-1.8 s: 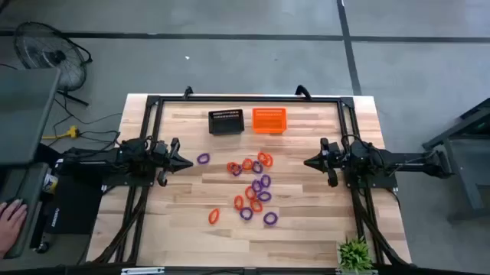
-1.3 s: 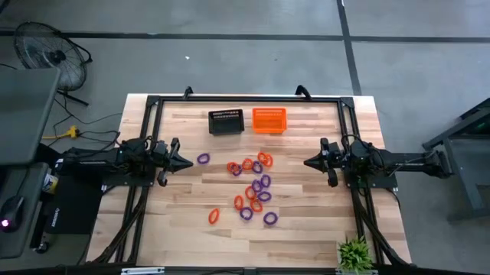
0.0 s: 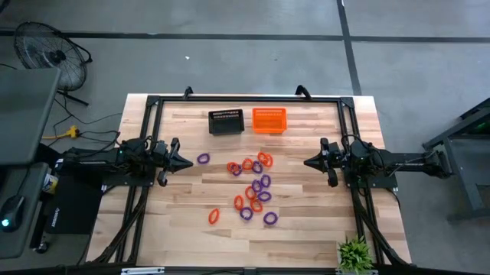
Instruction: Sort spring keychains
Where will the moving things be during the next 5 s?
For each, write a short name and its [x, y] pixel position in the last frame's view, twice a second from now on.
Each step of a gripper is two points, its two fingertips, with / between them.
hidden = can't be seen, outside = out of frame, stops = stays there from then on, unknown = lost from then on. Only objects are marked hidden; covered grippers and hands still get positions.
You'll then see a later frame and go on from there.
robot's left gripper: [192, 165]/[192, 165] [192, 165]/[192, 165] [192, 163]/[192, 163] [192, 142]/[192, 144] [192, 136]/[195, 143] [191, 143]/[195, 151] [195, 150]/[199, 158] [197, 151]/[201, 159] [194, 149]/[198, 157] [198, 151]/[201, 159] [199, 152]/[203, 159]

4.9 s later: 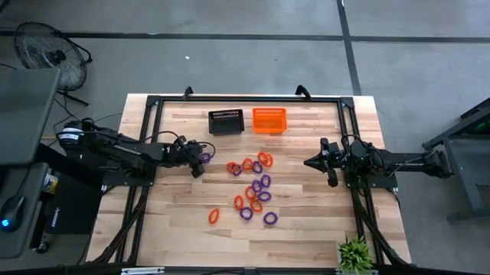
purple spring keychain: [204, 158] [204, 160] [204, 161] [214, 150] [219, 127] [219, 118] [221, 122] stops
robot's left gripper: [199, 151]/[203, 158] [200, 155]/[202, 160] [201, 157]/[201, 159] [214, 148]/[215, 149] [216, 120]/[217, 121] [217, 115]/[218, 115] [218, 119]/[219, 120] [220, 120]/[223, 123] [211, 123]/[215, 126] [199, 142]/[202, 145] [195, 168]/[198, 171]

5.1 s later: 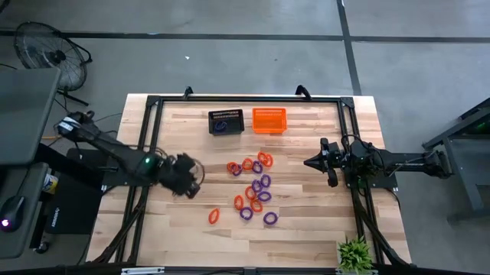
robot's left gripper: [194, 175]/[197, 178] [196, 199]/[199, 202] [203, 210]/[205, 214] [204, 206]/[209, 215] [206, 206]/[211, 214] [206, 205]/[212, 213] [206, 204]/[212, 212] [205, 205]/[210, 211] [206, 208]/[208, 210] [217, 206]/[218, 206] [238, 191]/[238, 191]

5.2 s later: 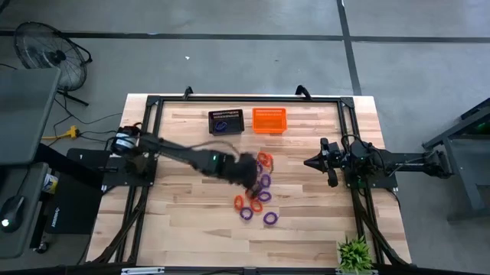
robot's left gripper: [254, 178]/[254, 178] [275, 126]/[276, 126] [271, 115]/[271, 115] [267, 112]/[267, 112] [266, 113]/[269, 113] [270, 117]/[272, 117] [260, 130]/[260, 130] [238, 151]/[238, 151] [229, 162]/[229, 162] [234, 165]/[234, 165] [235, 164]/[238, 166]

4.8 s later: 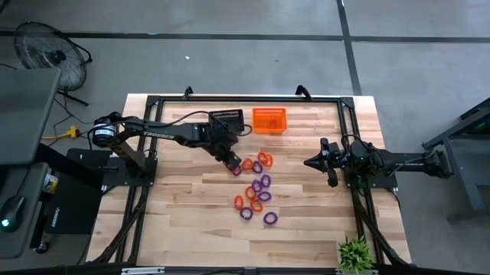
robot's left gripper: [236, 163]/[236, 163] [236, 167]/[240, 170] [237, 164]/[241, 167] [233, 165]/[237, 168] [234, 170]/[239, 173] [234, 169]/[236, 171] [237, 170]/[238, 171] [239, 157]/[240, 158] [262, 136]/[262, 137] [273, 118]/[274, 118] [272, 117]/[273, 117]

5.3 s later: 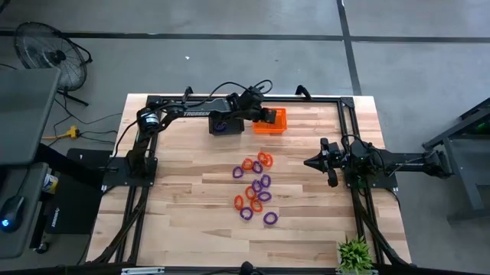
robot's left gripper: [271, 115]/[273, 116] [268, 112]/[273, 113] [264, 120]/[270, 122] [252, 125]/[258, 128] [235, 147]/[240, 152] [232, 159]/[239, 164] [230, 170]/[236, 174] [231, 168]/[237, 172] [231, 171]/[237, 174] stops

